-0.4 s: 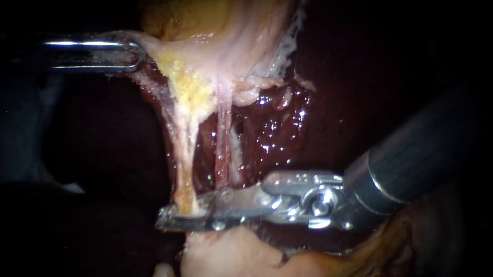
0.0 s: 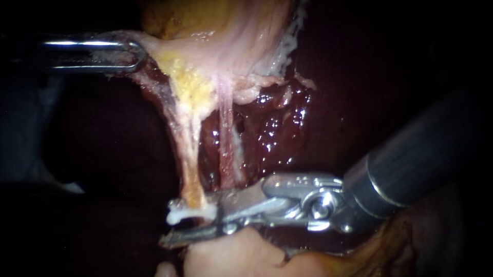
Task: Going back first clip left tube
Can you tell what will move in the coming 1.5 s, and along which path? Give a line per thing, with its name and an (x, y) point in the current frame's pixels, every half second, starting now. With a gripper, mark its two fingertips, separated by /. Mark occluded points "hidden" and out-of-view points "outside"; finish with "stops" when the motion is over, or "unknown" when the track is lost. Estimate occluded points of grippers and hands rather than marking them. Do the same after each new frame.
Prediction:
white surgical clip: (191, 213) (194, 197) stops
right gripper: (169, 204)/(161, 244) (187, 172)/(183, 219) (260, 139)/(257, 193) (293, 128)/(295, 182)

